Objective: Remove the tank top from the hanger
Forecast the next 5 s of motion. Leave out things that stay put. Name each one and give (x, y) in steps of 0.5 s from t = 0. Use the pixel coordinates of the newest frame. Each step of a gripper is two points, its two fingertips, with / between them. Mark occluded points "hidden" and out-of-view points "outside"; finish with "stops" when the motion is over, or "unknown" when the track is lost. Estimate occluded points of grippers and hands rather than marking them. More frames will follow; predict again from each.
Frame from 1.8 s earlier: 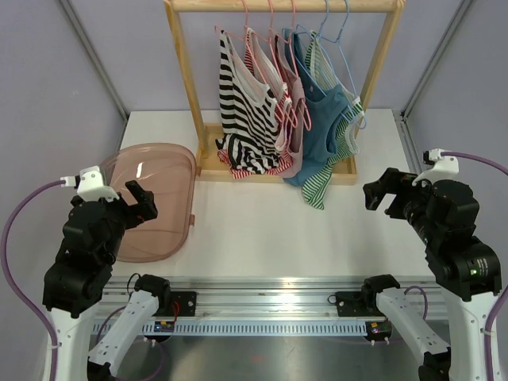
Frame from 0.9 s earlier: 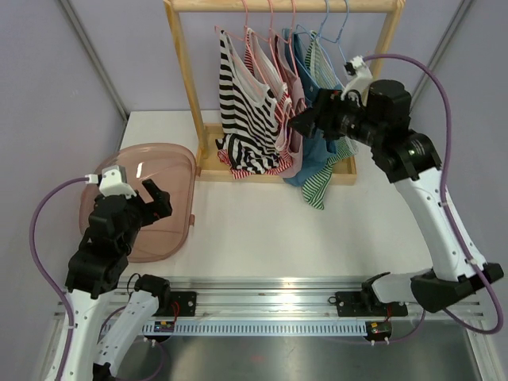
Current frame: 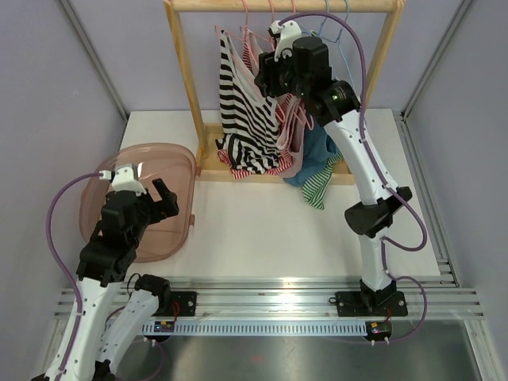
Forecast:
black and white striped tank top: (248, 117) (246, 116) (245, 112) (249, 109) (265, 128) (292, 169) (300, 189) (289, 189) (286, 191) stops
pink hanger: (254, 64) (252, 64) (252, 59) (259, 58) (280, 84) (308, 121) (317, 143) (309, 158) (308, 166) (309, 170) (310, 171)
robot's left gripper: (145, 202)/(175, 195) (148, 202)/(178, 195) (149, 202)/(179, 195) (149, 200)/(178, 194) (168, 142)/(199, 142) (224, 96)/(259, 109) (259, 107)/(263, 108) (238, 113)/(238, 113) (236, 121)/(236, 121) (236, 128)/(237, 128) (239, 128)/(239, 128)
robot's right gripper: (256, 81)/(271, 76) (254, 74)/(256, 73) (252, 69)/(252, 69) (260, 56)/(260, 56) (290, 95)/(290, 95) (335, 140)/(335, 140) (332, 156)/(332, 156) (330, 173)/(330, 173) (330, 184)/(330, 184) stops

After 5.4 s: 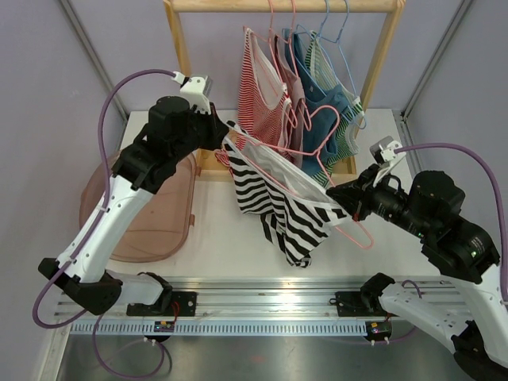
black and white striped tank top: (282, 194) (284, 202) (288, 222) (283, 239) (278, 245) (278, 246) stops
pink hanger: (306, 176) (309, 175) (287, 116) (276, 102) (258, 89) (253, 62) (253, 62) (246, 64) stops
robot's left gripper: (226, 127)/(226, 127) (237, 134)/(237, 134) (253, 210)/(253, 210) (238, 213)/(241, 214) (199, 196)/(227, 203) (185, 206)/(214, 214) (189, 206)/(218, 215) (190, 207)/(219, 215) (219, 208)/(246, 218) (261, 221)/(284, 236) (278, 237)/(280, 239)
robot's right gripper: (330, 189)/(330, 189) (330, 191)/(330, 191) (303, 148)/(303, 148) (296, 132)/(296, 132) (268, 110)/(268, 110) (251, 72)/(251, 72) (257, 66)/(257, 66) (244, 75)/(253, 72) (260, 101)/(293, 87) (311, 194)/(334, 174) (311, 213)/(332, 191)

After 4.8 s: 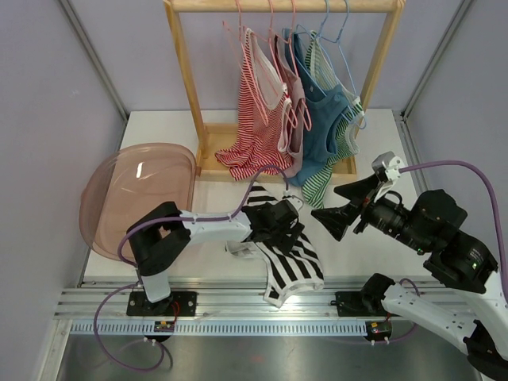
black and white striped tank top: (278, 246) (268, 245) (230, 187) (160, 179) (148, 210) stops
red and white striped tank top: (259, 121) (259, 121) (259, 121) (259, 121) (259, 121) (259, 121) (259, 121) (258, 120) (257, 117) (263, 117) (288, 142)
pink hanger: (271, 67) (271, 67) (271, 67) (271, 67) (271, 67) (271, 67) (271, 67) (272, 66) (270, 63) (278, 67) (305, 104)
robot's left gripper: (267, 232)/(288, 246) (268, 233)/(268, 233) (217, 172)/(217, 172) (136, 161)/(137, 160) (135, 174)/(164, 162) (188, 184)/(217, 185) (201, 190)/(230, 195) (205, 194)/(233, 200) (206, 194)/(234, 201) (205, 191)/(234, 198) (214, 162)/(244, 172)
robot's right gripper: (312, 209)/(333, 188) (317, 213)/(337, 192) (316, 209)/(338, 189) (309, 195)/(333, 179) (296, 153)/(326, 145) (288, 92)/(305, 88) (272, 84)/(283, 80) (271, 73)/(278, 70) (273, 70)/(273, 70) (286, 58)/(286, 58) (317, 115)/(317, 115)

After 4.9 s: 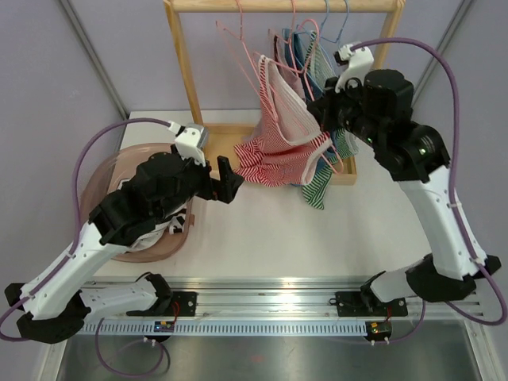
red and white striped tank top: (284, 135) (320, 204) (327, 223) (326, 222) (309, 215) (295, 213) (288, 234) (273, 245) stops
pink hanger: (248, 64) (237, 67) (238, 63) (236, 63) (237, 64) (244, 65) (241, 63) (246, 62) (245, 63) stops
pink hanger: (300, 97) (349, 162) (348, 179) (345, 179) (330, 189) (310, 172) (300, 95) (326, 90) (289, 77) (269, 64) (263, 62)
robot's left gripper: (212, 168)/(242, 177) (244, 120)/(277, 138) (277, 135)/(296, 148) (282, 139)/(284, 140) (244, 130)/(244, 130) (233, 139)/(233, 139) (238, 188)/(238, 188) (208, 197)/(227, 205) (192, 194)/(221, 204) stops
robot's right gripper: (312, 106)/(312, 106) (364, 175)/(364, 175) (361, 189)/(361, 189) (358, 188)/(358, 188) (347, 200)/(347, 200) (332, 193)/(332, 193) (305, 127)/(305, 127) (332, 114)/(332, 114) (298, 97)/(298, 97) (271, 62)/(271, 62) (261, 67)/(266, 66)

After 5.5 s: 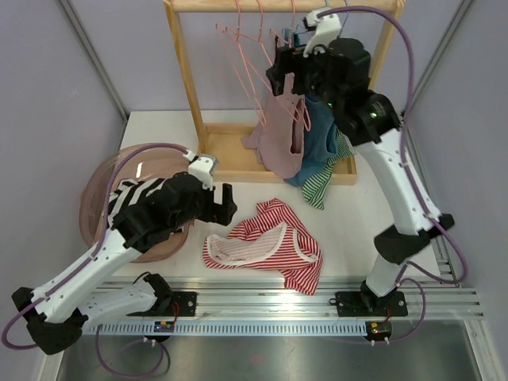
red and white striped tank top: (271, 247) (271, 247) (273, 247) (263, 242) (215, 186) (150, 187) (147, 199) stops
mauve tank top: (280, 121) (280, 121) (280, 121) (280, 121) (280, 121) (280, 121) (280, 121) (280, 121) (280, 121) (279, 118) (290, 128)
pink hanger: (291, 68) (291, 68) (291, 68) (291, 68) (291, 68) (291, 68) (291, 68) (291, 68) (291, 68) (290, 66) (306, 86)
robot's left gripper: (209, 198)/(236, 207) (261, 218)/(285, 232) (275, 236)/(288, 245) (268, 232)/(269, 232) (207, 168)/(208, 168) (128, 155)/(144, 146) (146, 159)/(175, 148) (195, 187)/(225, 192) (190, 201)/(218, 209) (191, 203)/(219, 212) (189, 200)/(218, 208)
robot's right gripper: (269, 72)/(301, 63) (338, 149)/(369, 136) (337, 183)/(364, 169) (342, 186)/(368, 171) (343, 184)/(370, 170) (340, 169)/(370, 162) (321, 133)/(354, 131) (302, 74)/(329, 71) (285, 66)/(301, 62) (289, 60)/(289, 60) (300, 54)/(300, 54)

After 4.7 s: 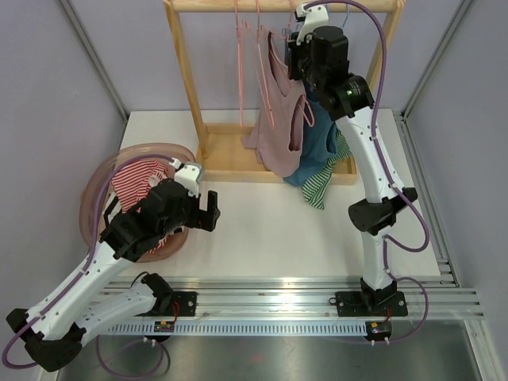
mauve tank top: (278, 116) (297, 135) (316, 153) (326, 208) (325, 214) (307, 213) (288, 220) (280, 242) (274, 244) stops
pink hanger: (289, 64) (315, 99) (341, 133) (350, 173) (349, 178) (331, 173) (303, 153) (294, 111) (311, 104) (309, 69) (285, 62)
robot's left gripper: (191, 203)/(219, 212) (188, 188)/(217, 195) (208, 132)/(241, 142) (270, 128)/(301, 150) (278, 134)/(282, 137) (218, 129)/(218, 129) (219, 161)/(219, 161) (245, 210)/(245, 210) (208, 202)/(238, 211) (188, 199)/(220, 210) (194, 205)/(223, 218)
robot's right gripper: (289, 57)/(289, 57) (309, 63)/(309, 63) (345, 127)/(345, 127) (353, 173)/(353, 173) (353, 173)/(353, 173) (338, 196)/(338, 196) (318, 171)/(318, 171) (308, 123)/(308, 123) (329, 106)/(329, 106) (309, 63)/(309, 63) (283, 57)/(283, 57)

